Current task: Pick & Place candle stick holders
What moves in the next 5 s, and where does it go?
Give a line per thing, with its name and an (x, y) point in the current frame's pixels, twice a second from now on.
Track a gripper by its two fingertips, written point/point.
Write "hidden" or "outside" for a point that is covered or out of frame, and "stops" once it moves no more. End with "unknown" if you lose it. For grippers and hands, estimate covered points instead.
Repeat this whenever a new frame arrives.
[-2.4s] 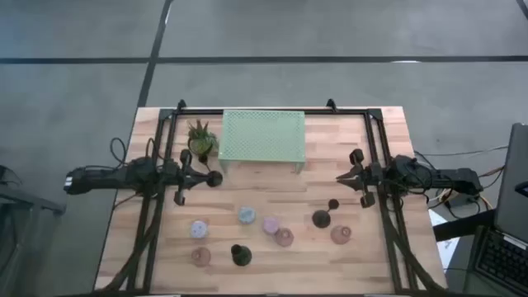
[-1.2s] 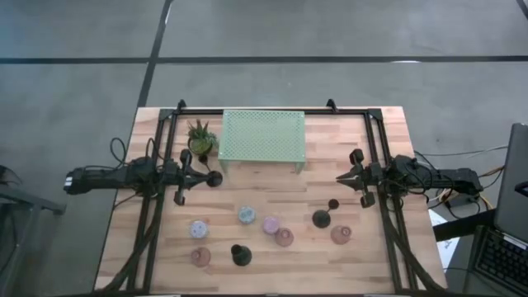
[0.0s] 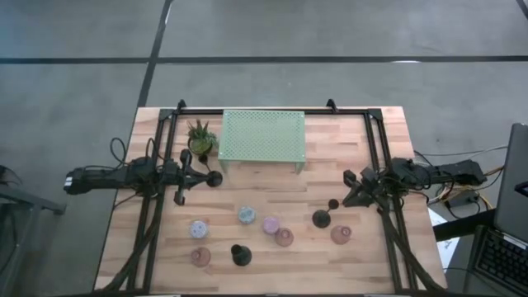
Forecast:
tall black candlestick holder: (325, 214) (325, 214) (325, 214) (325, 214) (325, 214) (325, 214) (321, 200) (315, 169) (305, 135) (299, 111) (294, 101)
robot's right gripper: (344, 206)/(342, 205) (340, 211)/(335, 204) (337, 208)/(332, 200) (335, 214)/(329, 205) (327, 216)/(323, 208) (325, 213)/(325, 212) (323, 201)/(322, 200) (317, 163)/(317, 161) (303, 124)/(303, 124) (294, 96)/(294, 95) (290, 85)/(290, 84)

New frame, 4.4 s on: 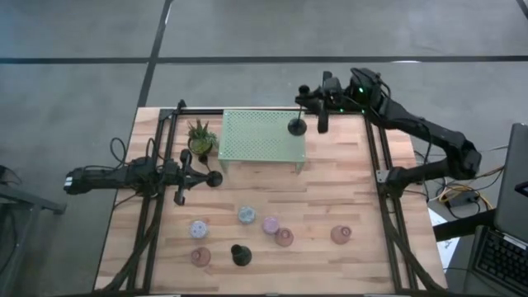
tall black candlestick holder: (299, 113) (295, 103) stops
robot's right gripper: (295, 100)/(295, 99) (290, 85)/(290, 85) (289, 86)/(289, 85) (289, 89)/(290, 86) (289, 95)/(292, 88) (297, 101)/(300, 90) (303, 127)/(303, 115) (298, 177)/(292, 164) (285, 214)/(278, 200) (261, 240)/(254, 226) (244, 256)/(237, 243)

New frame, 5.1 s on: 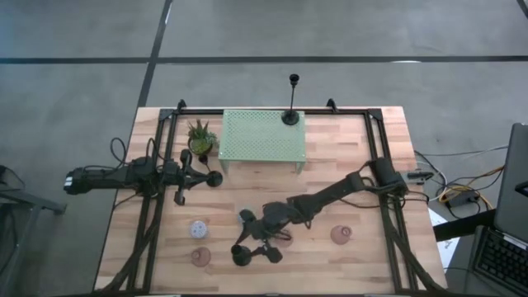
black candlestick holder: (240, 255) (240, 255) (240, 251) (239, 242) (253, 170) (260, 121) (263, 108) stops
robot's right gripper: (243, 261)/(236, 248) (239, 263)/(232, 252) (236, 259)/(234, 256) (236, 243)/(236, 242) (256, 168)/(256, 166) (257, 112)/(257, 111) (261, 96)/(262, 96) (257, 100)/(258, 100) (257, 101)/(258, 100) (259, 98)/(260, 97) (258, 98)/(262, 96)

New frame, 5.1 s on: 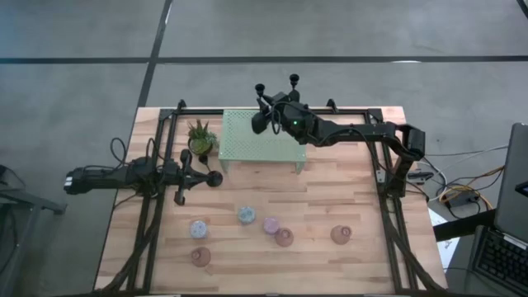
robot's right gripper: (258, 99)/(261, 96) (256, 102)/(262, 97) (255, 114)/(263, 106) (255, 137)/(256, 134) (259, 131)/(259, 131) (258, 134)/(258, 134) (260, 128)/(260, 128) (259, 130)/(259, 130) (253, 154)/(253, 154) (286, 187)/(286, 187) (321, 191)/(321, 191)

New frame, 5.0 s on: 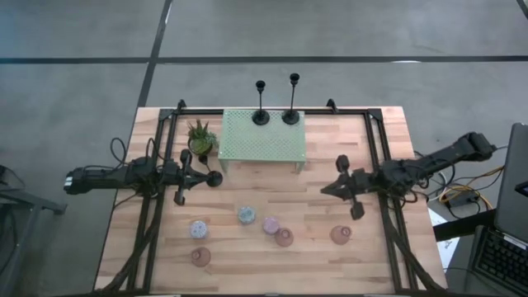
robot's left gripper: (209, 178)/(209, 180) (209, 178)/(209, 180) (209, 178)/(209, 180) (209, 178)/(209, 180) (208, 172)/(208, 173) (207, 171)/(207, 172) (212, 188)/(212, 189) (213, 188)/(214, 191) (207, 192)/(209, 197) (199, 170)/(203, 176) (201, 167)/(206, 173)
robot's right gripper: (321, 191)/(321, 191) (334, 189)/(334, 189) (339, 188)/(339, 188) stops

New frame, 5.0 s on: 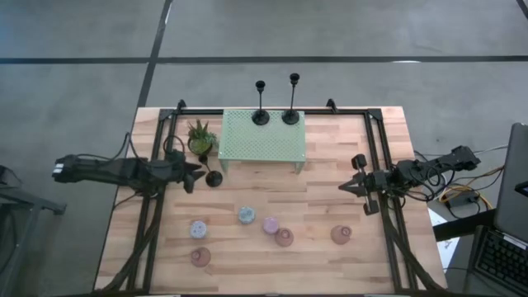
black candlestick holder: (210, 172) (212, 172) (210, 172) (212, 173) (211, 169) (204, 145) (204, 124) (227, 118) (237, 103) stops
robot's left gripper: (201, 167)/(206, 173) (204, 161)/(209, 168) (205, 161)/(210, 167) (208, 162)/(209, 164) (210, 162)/(210, 163) (197, 142)/(197, 142) (207, 116)/(208, 117) (227, 109)/(228, 109) (236, 89)/(237, 90) stops

